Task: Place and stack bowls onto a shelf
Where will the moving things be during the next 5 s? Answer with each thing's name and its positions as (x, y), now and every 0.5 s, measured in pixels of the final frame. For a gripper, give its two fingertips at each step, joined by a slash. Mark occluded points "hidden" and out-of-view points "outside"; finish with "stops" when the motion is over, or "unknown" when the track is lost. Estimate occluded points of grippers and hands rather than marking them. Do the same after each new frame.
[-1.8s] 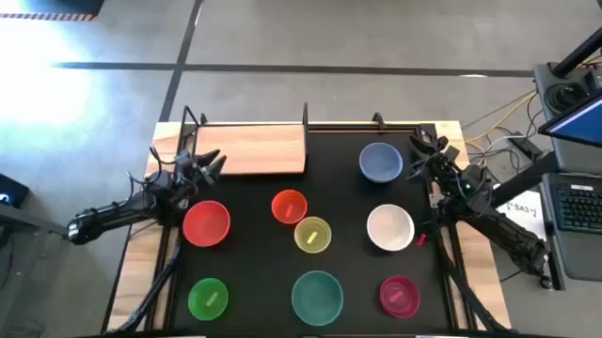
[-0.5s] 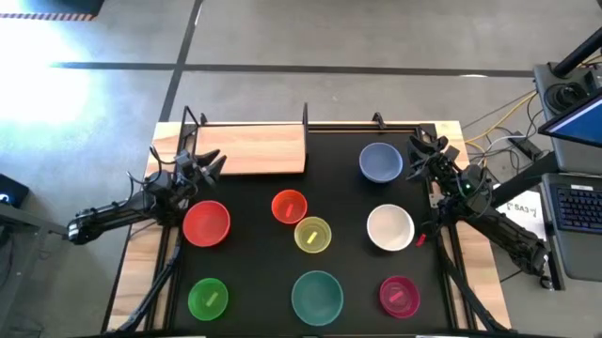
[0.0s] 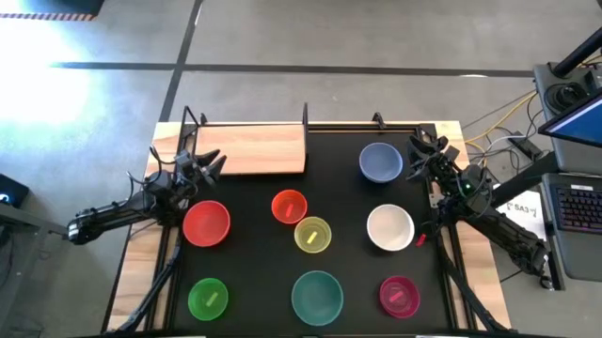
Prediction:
right gripper: (410, 137)/(420, 130) (410, 137)/(420, 130) (410, 137)/(420, 130) (409, 137)/(419, 130) (402, 137)/(412, 130) (387, 148)/(393, 138) (379, 160)/(380, 148) (375, 170)/(373, 159) (373, 174)/(370, 165) (372, 172)/(371, 168) (366, 168)/(365, 165)

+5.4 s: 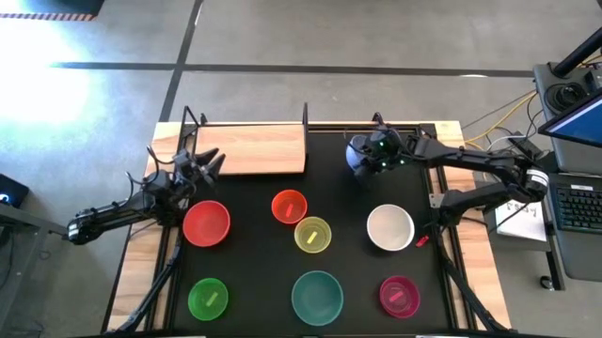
blue bowl: (367, 154) (352, 169) (338, 183) (328, 206) (315, 220) (308, 227) (306, 232) (306, 232) (308, 228) (301, 206) (261, 171)
left gripper: (218, 148)/(226, 154) (231, 160)/(235, 168) (245, 171)/(244, 181) (262, 195)/(259, 207) (277, 215)/(271, 224) (288, 224)/(281, 234) (293, 234)/(286, 245) (292, 240)/(288, 245) (292, 237)/(290, 240) (289, 215)/(288, 218) (257, 177)/(259, 177)
right gripper: (358, 164)/(357, 161) (348, 180)/(347, 177) (338, 195)/(336, 192) (332, 217)/(331, 214) (325, 229)/(323, 226) (320, 233)/(318, 230) (318, 234)/(316, 231) (324, 234)/(317, 227) (333, 225)/(323, 217) (346, 207)/(335, 203) (353, 199)/(341, 196)

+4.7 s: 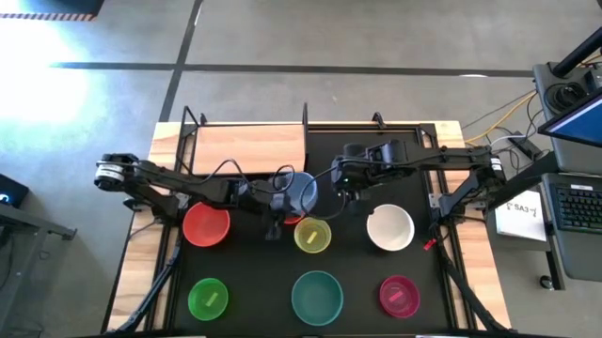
blue bowl: (295, 193) (239, 156) (216, 149) stops
left gripper: (286, 202)/(287, 205) (238, 160)/(241, 159) (223, 153)/(225, 151) (222, 147)/(224, 146) (222, 148)/(225, 146) (223, 149)/(226, 146) (219, 151)/(229, 146) (217, 149)/(229, 143) (222, 152)/(235, 147) (231, 159)/(244, 157) (240, 166)/(253, 167)
right gripper: (352, 200)/(340, 197) (354, 198)/(341, 195) (351, 183)/(340, 178) (351, 183)/(340, 178) (352, 181)/(341, 176) (353, 179)/(341, 175) (358, 179)/(347, 173) (368, 189)/(357, 186) (374, 206)/(363, 203) (375, 223)/(367, 220) (376, 240)/(371, 237)

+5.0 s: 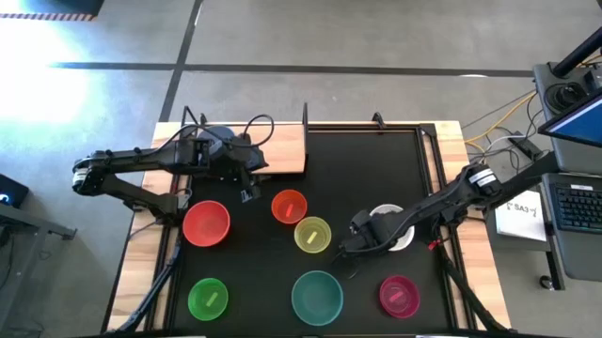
white bowl: (390, 227) (394, 225) (376, 235) (345, 253) (313, 271) (308, 265) (308, 262) (308, 250) (293, 218) (253, 171) (221, 141)
left gripper: (240, 166)/(253, 167) (240, 171)/(253, 172) (254, 194)/(262, 197) (279, 228)/(277, 235) (303, 263)/(293, 273) (298, 271)/(287, 278) (294, 271)/(288, 276) (295, 263)/(292, 266) (283, 231)/(282, 234) (249, 182)/(250, 183) (222, 150)/(225, 149)
right gripper: (376, 240)/(371, 237) (378, 237)/(374, 235) (368, 245)/(365, 242) (351, 259)/(349, 257) (334, 274)/(332, 271) (330, 265)/(328, 262) (330, 271)/(324, 267) (333, 260)/(324, 254) (347, 230)/(337, 224) (355, 223)/(344, 216) (355, 230)/(344, 224)

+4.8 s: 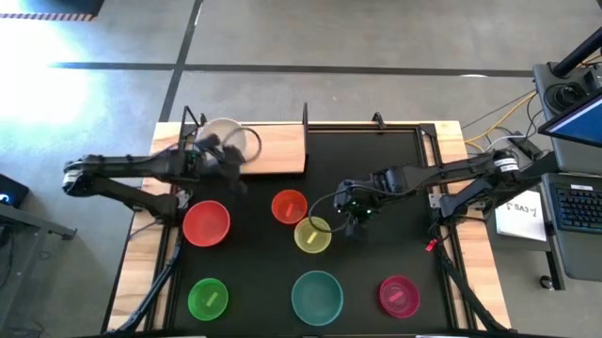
teal bowl: (317, 298) (317, 298) (317, 298) (317, 298) (317, 298) (317, 298) (317, 298) (317, 294) (313, 274) (309, 185) (309, 132)
left gripper: (223, 150)/(226, 149) (222, 150)/(224, 148) (220, 149)/(223, 148) (218, 150)/(224, 147) (216, 152)/(228, 147) (229, 161)/(242, 158) (233, 169)/(246, 166) (240, 170)/(251, 171) (255, 168)/(258, 178) (267, 142)/(273, 152) (279, 122)/(286, 131)
right gripper: (355, 227)/(343, 221) (356, 234)/(345, 228) (358, 242)/(347, 236) (358, 245)/(347, 239) (353, 260)/(342, 253) (341, 289)/(331, 281) (332, 298)/(324, 290) (328, 296)/(325, 293) (325, 275)/(323, 272) (318, 192)/(317, 188) (313, 146)/(312, 143)

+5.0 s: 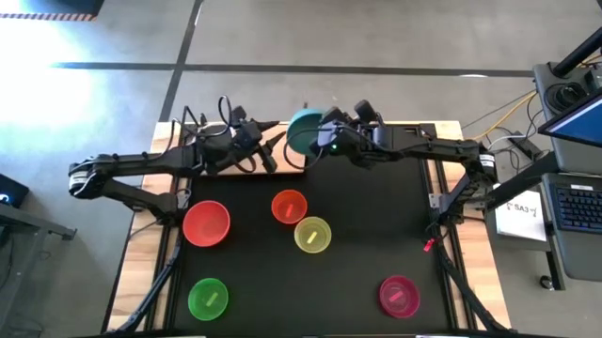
teal bowl: (309, 132) (310, 121) (311, 111) (302, 112) (294, 118) (291, 125) (285, 132) (269, 128) (240, 128) (229, 131) (221, 134)
left gripper: (279, 122)/(286, 131) (279, 110)/(287, 119) (279, 102)/(287, 111) (278, 100)/(286, 110) (278, 100)/(286, 110) (279, 104)/(284, 111) (277, 114)/(278, 118) (263, 141)/(261, 145) (238, 138)/(235, 142) (228, 141)/(225, 144) (221, 144)/(218, 146)
right gripper: (313, 146)/(312, 143) (313, 138)/(312, 134) (313, 129)/(312, 125) (309, 130)/(308, 126) (304, 136)/(303, 132) (304, 145)/(302, 138) (309, 156)/(304, 146) (318, 161)/(311, 151) (325, 168)/(318, 158) (327, 171)/(319, 160) (327, 173)/(320, 162)

